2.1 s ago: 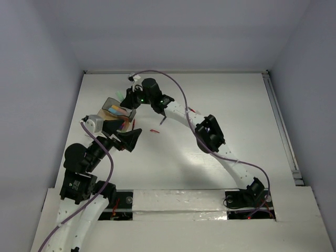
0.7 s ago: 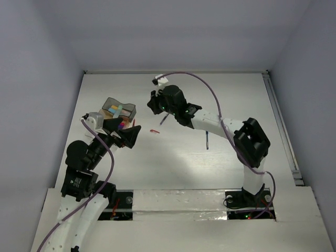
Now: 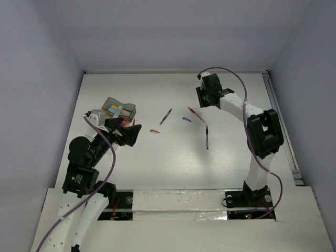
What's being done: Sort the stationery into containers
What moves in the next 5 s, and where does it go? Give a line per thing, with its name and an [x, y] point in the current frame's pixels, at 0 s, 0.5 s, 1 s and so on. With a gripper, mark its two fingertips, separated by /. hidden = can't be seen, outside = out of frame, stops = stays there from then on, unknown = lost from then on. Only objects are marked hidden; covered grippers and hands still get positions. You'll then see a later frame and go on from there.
clear pen with red grip: [196, 114] [196, 114] [196, 114] [189, 112] [173, 105] [159, 108] [146, 115] [140, 117] [137, 119] [134, 120] [133, 121]
robot's left gripper: [123, 118]/[141, 124] [124, 118]/[141, 124] [123, 117]/[140, 123] [123, 117]/[141, 124] [131, 119]/[146, 126] [132, 119]/[145, 123] [133, 120]/[141, 122] [132, 119]/[141, 122] [133, 119]/[143, 122] [141, 120]/[142, 121] [139, 124]/[140, 124]
robot's right gripper: [199, 104]/[204, 103] [192, 109]/[195, 107] [190, 110]/[192, 108] [190, 110]/[191, 109] [181, 95]/[181, 95] [144, 104]/[144, 104] [138, 106]/[138, 106] [136, 105]/[136, 104] [136, 102]/[136, 102] [131, 107]/[131, 107] [139, 108]/[141, 106]

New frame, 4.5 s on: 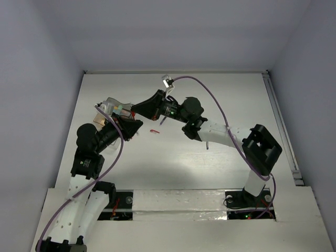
clear pen with red grip: [134, 120] [133, 121] [133, 121] [134, 123] [135, 123] [136, 122] [136, 121] [136, 122] [133, 122] [127, 121] [124, 120]
robot's left gripper: [141, 121]/[142, 121] [139, 124]/[141, 124] [138, 124]/[140, 124] [140, 125]/[141, 125] [142, 125]/[144, 127] [141, 126]/[145, 128] [142, 126]/[143, 126] [139, 126]/[141, 127] [137, 126]/[138, 126] [130, 125]/[131, 125] [128, 124]/[130, 124]
robot's right gripper: [131, 107]/[131, 107] [138, 109]/[139, 107] [150, 112]/[153, 107] [133, 122]/[134, 114] [128, 117]/[129, 116] [130, 116]/[130, 115] [131, 114]/[132, 113] [146, 107]/[150, 102] [155, 113]/[155, 113] [147, 128]/[150, 125] [151, 130]/[155, 126]

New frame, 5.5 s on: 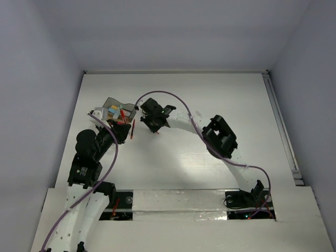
clear pen with red grip: [124, 120] [130, 121] [137, 122] [138, 122] [138, 122] [138, 123] [137, 124] [139, 127] [142, 128] [143, 130] [134, 126]
red pen cap: [155, 131] [153, 119] [146, 101] [138, 101] [135, 104] [134, 104] [135, 110] [139, 113] [143, 114] [143, 116] [130, 114]
robot's left gripper: [128, 124]/[130, 124] [134, 125]/[136, 125] [141, 127]/[142, 127] [142, 127]/[143, 128] [142, 127]/[143, 128] [142, 128]/[143, 128] [141, 128]/[142, 128] [141, 131]/[142, 132] [144, 133]/[145, 133] [146, 138]/[147, 138] [137, 104]/[138, 105]
robot's right gripper: [152, 130]/[153, 129] [153, 121]/[153, 121] [145, 91]/[145, 91] [137, 93]/[137, 93] [135, 97]/[135, 97] [133, 99]/[133, 99] [134, 103]/[134, 103] [139, 111]/[139, 111] [143, 113]/[143, 113] [145, 120]/[145, 120] [143, 170]/[143, 170]

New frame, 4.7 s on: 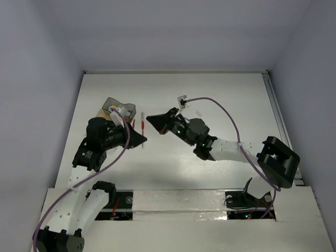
clear pen with red grip: [143, 131] [127, 123] [112, 116] [110, 124] [108, 133] [107, 137] [107, 137] hidden hidden hidden hidden
red pen cap: [142, 117] [122, 112] [102, 107] hidden hidden hidden hidden hidden hidden hidden hidden
clear pen with blue grip: hidden hidden [207, 137] [207, 137] [207, 137] [207, 137] [207, 137] [207, 137] [193, 133] [173, 126] [159, 126]
robot's left gripper: [144, 136]/[146, 136] [135, 106]/[136, 106] [118, 120]/[119, 120] [105, 135]/[106, 133] [103, 136]/[105, 132] [103, 134]/[107, 128] [120, 114]/[124, 113] [145, 125]/[149, 127] [147, 126]/[152, 128] [154, 128]/[157, 130] [154, 128]/[157, 129]
robot's right gripper: [146, 121]/[146, 121] [144, 164]/[144, 164] [169, 137]/[173, 134] [174, 147]/[178, 143] [175, 147]/[179, 144] [178, 144]/[179, 143] [198, 125]/[204, 125] [205, 128]/[210, 128] [208, 129]/[208, 129] [175, 112]/[175, 112] [153, 115]/[153, 115]

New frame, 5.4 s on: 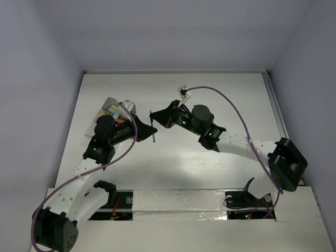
clear pen with blue grip: [152, 125] [150, 124] [148, 122] [146, 122] [146, 122] [147, 122] [149, 123] [150, 123] [149, 122] [148, 122] [148, 126]
blue pen cap: hidden hidden [187, 120] [187, 120] [186, 120] [185, 119] [171, 109] [149, 98] [146, 102] [146, 107] [146, 114]
robot's left gripper: [156, 128]/[156, 129] [153, 128]/[154, 129] [151, 124]/[152, 125] [149, 125]/[150, 125] [149, 125]/[150, 125] [149, 125]/[150, 125] [152, 126]/[153, 127] [154, 127]/[154, 127] [152, 125]/[153, 126] [150, 124]/[151, 125] [150, 129]/[151, 129]
robot's right gripper: [150, 115]/[150, 115] [158, 111]/[162, 109] [177, 111]/[177, 111] [185, 119]/[188, 117] [184, 118]/[187, 116] [184, 118]/[185, 118] [165, 97]/[166, 97] [147, 91]/[148, 90] [146, 97]/[147, 96] [145, 100]/[146, 100] [146, 109]/[146, 109]

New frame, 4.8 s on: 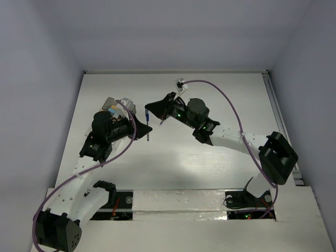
clear pen with blue grip: [148, 124] [148, 129] [148, 131] [138, 130] [117, 126] [105, 130] [106, 134] [107, 134] [107, 134] hidden hidden
blue pen cap: [146, 112] [146, 116] [148, 118] [136, 119] [109, 118] hidden hidden [100, 133] hidden hidden hidden
slim dark blue pen: [166, 117] hidden hidden hidden hidden [166, 117] [166, 117] [166, 117] [166, 117] [168, 117] [172, 120]
robot's left gripper: [150, 127]/[151, 127] [150, 131]/[151, 132] [150, 134]/[151, 134] [148, 118]/[149, 118] [125, 117]/[126, 116] [103, 130]/[104, 129] [100, 136]/[105, 129] [104, 122]/[109, 115] [126, 113]/[135, 113] [132, 119]/[143, 122] [131, 120]/[142, 122]
robot's right gripper: [145, 106]/[146, 106] [145, 112]/[146, 112] [147, 115]/[148, 115] [148, 118]/[155, 115] [177, 116]/[185, 112] [175, 137]/[184, 133] [174, 138]/[183, 134] [181, 132]/[185, 131] [171, 117]/[181, 116] [163, 114]/[172, 113] [168, 118]/[169, 117]

